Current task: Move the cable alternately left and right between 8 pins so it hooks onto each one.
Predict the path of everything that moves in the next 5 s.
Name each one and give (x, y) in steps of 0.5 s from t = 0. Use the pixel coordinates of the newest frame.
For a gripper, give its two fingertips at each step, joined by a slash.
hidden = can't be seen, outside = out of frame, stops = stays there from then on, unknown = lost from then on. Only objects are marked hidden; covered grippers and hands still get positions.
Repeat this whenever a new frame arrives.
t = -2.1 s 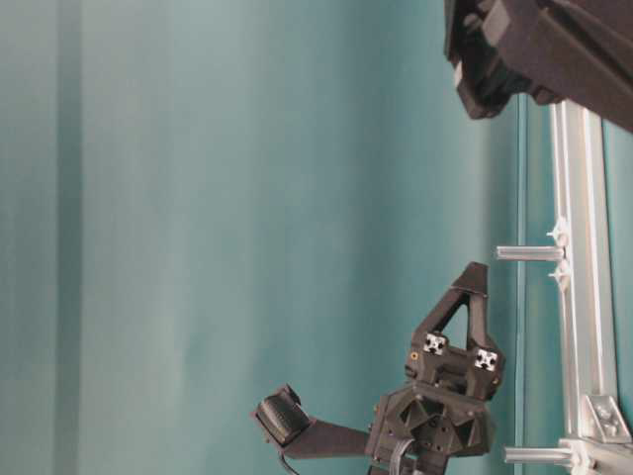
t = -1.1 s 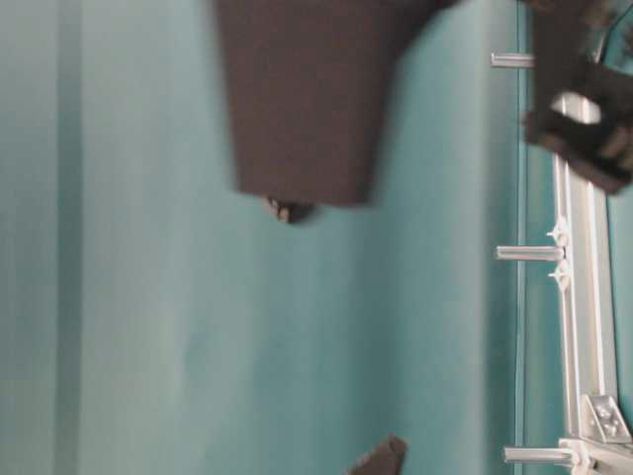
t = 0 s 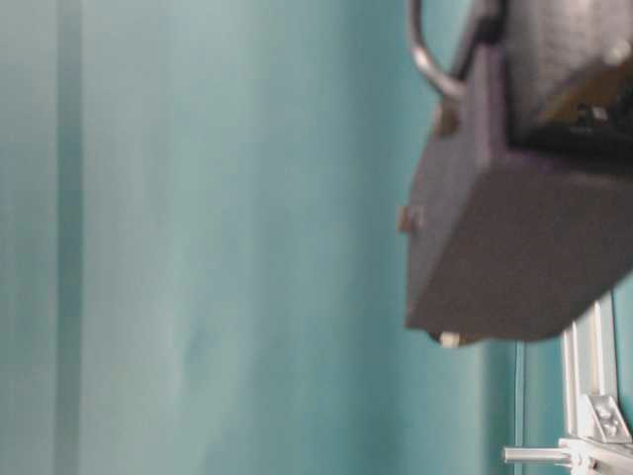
white flat cable: hidden hidden hidden (622, 164) (629, 247) hidden hidden hidden hidden hidden hidden
robot's right gripper: outside outside outside/(628, 51) (629, 229)/(616, 215) outside outside outside outside outside outside outside

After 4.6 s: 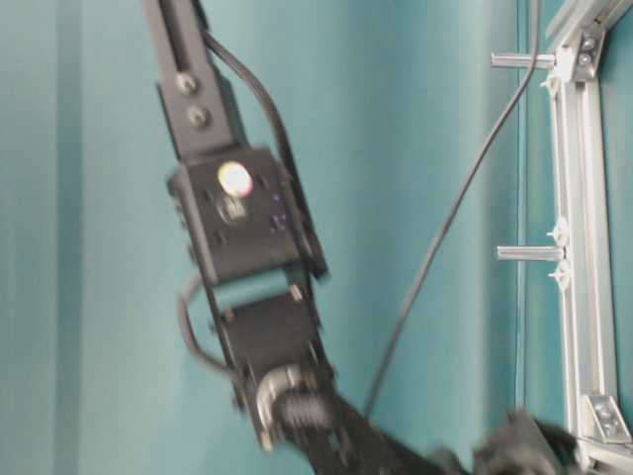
white flat cable: hidden hidden hidden hidden hidden hidden (513, 451) (514, 438) (527, 421) (530, 399) (534, 376)
robot's right gripper: outside outside/(603, 464) (547, 448)/(544, 424) outside outside outside (485, 469)/(478, 451) (489, 441)/(483, 422) (510, 423)/(504, 404) (509, 436)/(503, 417) (527, 358)/(519, 341)

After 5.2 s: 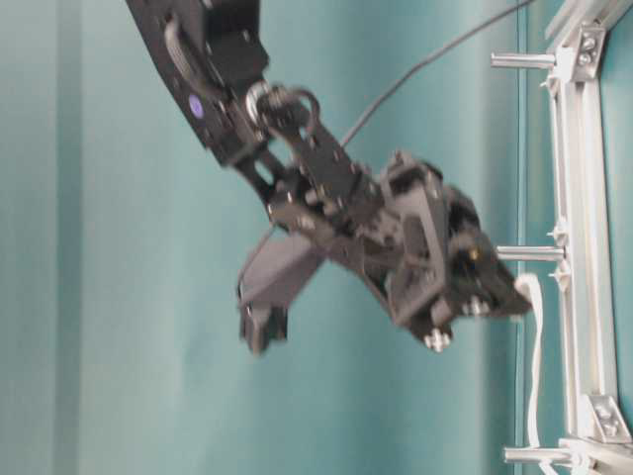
white flat cable: (535, 367) (537, 312) (544, 266) (536, 251) (519, 256) (518, 257) (535, 254) (538, 250) stops
robot's right gripper: (522, 314)/(515, 297) (538, 168)/(530, 154) (532, 66)/(524, 54) (515, 17)/(506, 6) (451, 48)/(439, 40) (466, 38)/(452, 34) (490, 52)/(477, 48) (513, 39)/(503, 31) (527, 35)/(528, 17) (544, 20)/outside (556, 17)/outside

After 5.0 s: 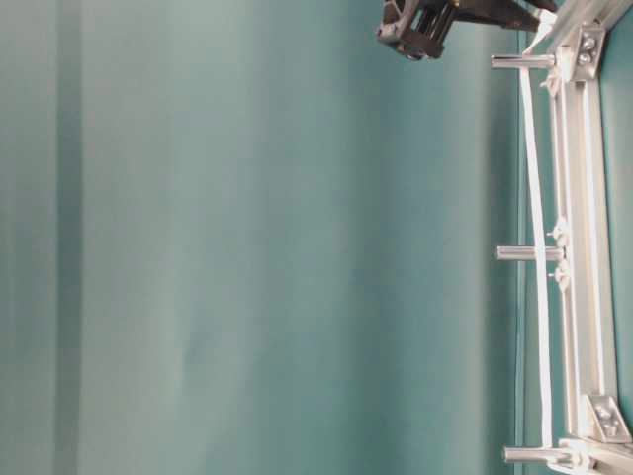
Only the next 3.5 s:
white flat cable: (539, 247) (539, 240) (541, 238) (552, 242) stops
robot's right gripper: (556, 17)/outside (556, 19)/outside (537, 24)/outside (451, 36)/outside (420, 33)/outside outside outside outside

